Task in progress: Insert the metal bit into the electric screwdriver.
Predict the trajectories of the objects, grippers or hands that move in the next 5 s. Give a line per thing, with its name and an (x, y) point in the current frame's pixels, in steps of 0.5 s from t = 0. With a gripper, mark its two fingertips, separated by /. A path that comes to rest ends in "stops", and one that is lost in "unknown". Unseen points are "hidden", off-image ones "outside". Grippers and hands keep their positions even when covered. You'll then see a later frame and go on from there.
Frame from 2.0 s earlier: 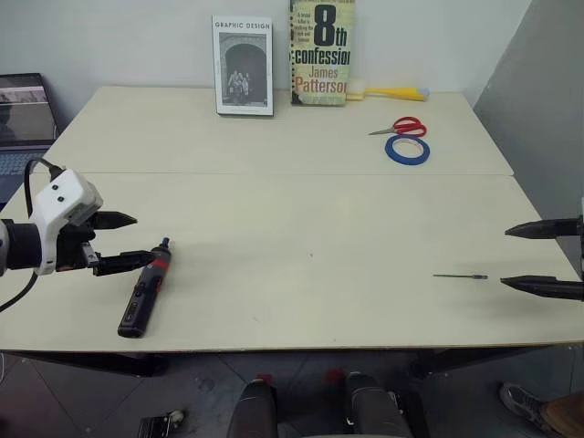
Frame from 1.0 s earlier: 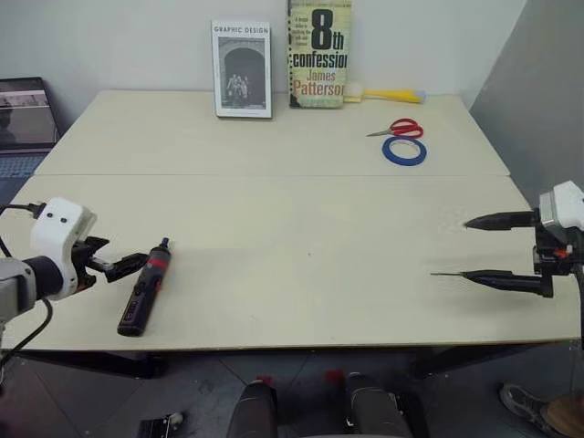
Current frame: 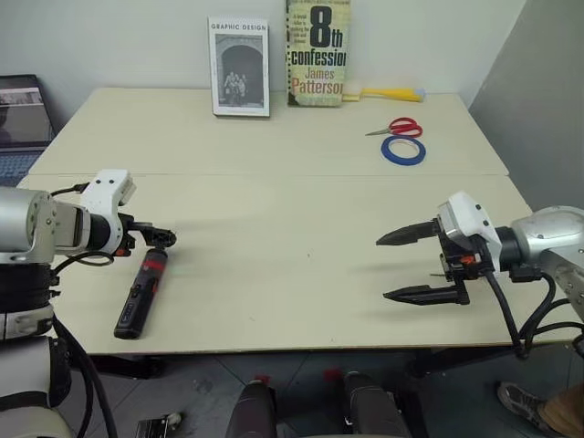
black and red electric screwdriver: (145, 291) (145, 291) (146, 290) (150, 289) (151, 288) (155, 287) (199, 243) (298, 208) (327, 207) (328, 211) (327, 215)
white Graphic Design book: (245, 69) (245, 69) (245, 70) (247, 71) (247, 89) (247, 104) stops
left gripper: (151, 227)/(176, 239) (151, 250)/(179, 266) (153, 241)/(183, 256) (152, 243)/(177, 256) (153, 244)/(176, 257) (159, 242)/(182, 255) (200, 205)/(222, 214) (299, 173)/(321, 182) (327, 177)/(348, 186) (327, 184)/(348, 194) (325, 189)/(345, 200)
right gripper: (376, 243)/(382, 295) (370, 242)/(381, 294) (365, 238)/(377, 292) (354, 227)/(368, 284) (349, 222)/(364, 280) (351, 222)/(365, 280) (367, 218)/(375, 274) (401, 218)/(399, 272) (423, 213)/(410, 263) (437, 214)/(422, 263) (455, 226)/(447, 273)

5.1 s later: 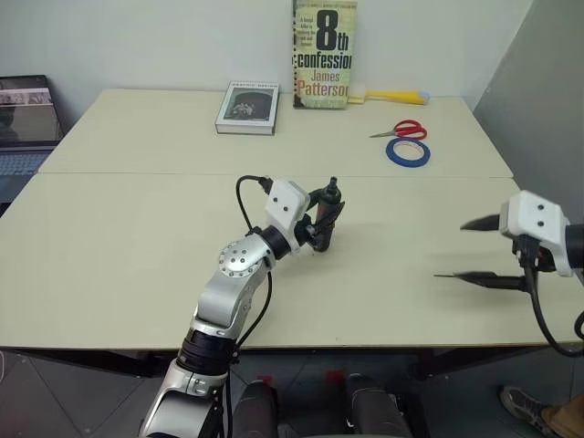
black and red electric screwdriver: (327, 215) (333, 217) (337, 218) (339, 219) (339, 219) (339, 218) (335, 213) (334, 208) (330, 212) (333, 216) (340, 225)
thin metal bit: (461, 276) (461, 276) (461, 276) (461, 276) (461, 276) (459, 270) (431, 226) (387, 145) (364, 119) (353, 123) (348, 129)
left gripper: (325, 190)/(345, 202) (331, 192)/(352, 204) (336, 193)/(357, 206) (339, 193)/(360, 206) (339, 193)/(360, 205) (337, 192)/(358, 204) (333, 187)/(354, 199) (332, 182)/(353, 193) (328, 187)/(349, 198) (331, 190)/(351, 203) (339, 198)/(358, 214)
right gripper: (459, 228)/(452, 275) (465, 246)/(466, 288) (464, 255)/(468, 293) (463, 261)/(469, 293) (463, 268)/(466, 281) (461, 268)/(460, 271) (431, 226)/(431, 230) (385, 154)/(385, 157) (360, 130)/(359, 134) (350, 133)/(349, 137) (345, 140)/(344, 144)

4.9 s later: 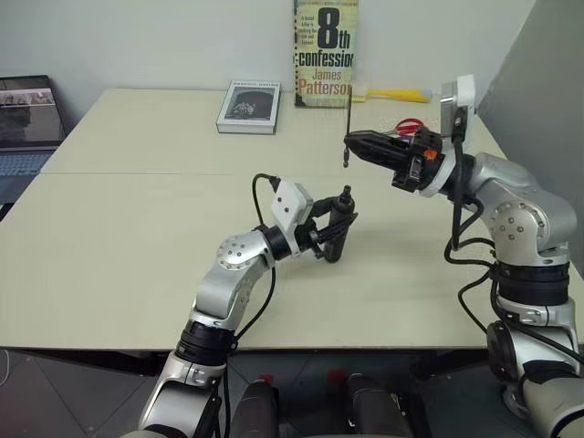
thin metal bit: (348, 126) (350, 143) (352, 147) (349, 155) (349, 155) (350, 155) (359, 160) (365, 164) (363, 163) stops
right gripper: (345, 137)/(344, 141) (348, 152)/(346, 156) (349, 156)/(348, 160) (347, 162)/(345, 166) (348, 162)/(346, 166) (349, 162)/(347, 167) (353, 168)/(351, 173) stops

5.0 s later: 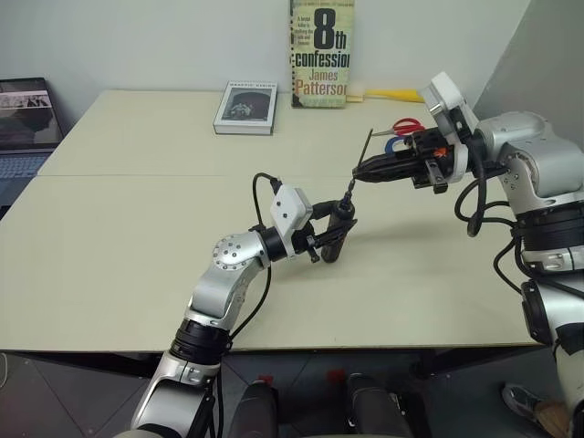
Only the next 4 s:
black and red electric screwdriver: (339, 227) (339, 227) (339, 227) (340, 227) (320, 212) (293, 205) (296, 217) stops
thin metal bit: (360, 161) (357, 167) (359, 170) (361, 169) (356, 167) (349, 187) (354, 220) stops
left gripper: (339, 203)/(358, 220) (339, 203)/(358, 220) (340, 203)/(359, 221) (342, 203)/(360, 220) (326, 192)/(341, 209) (308, 193)/(314, 210) (313, 206)/(316, 229) (308, 193)/(312, 241) (222, 183)/(243, 219)
right gripper: (353, 170)/(353, 176) (350, 176)/(350, 183) (349, 174)/(349, 191) (362, 178)/(365, 204) (389, 185)/(389, 220) (404, 202)/(400, 239) (408, 204)/(401, 242) (414, 210)/(409, 246) (426, 213)/(418, 259)

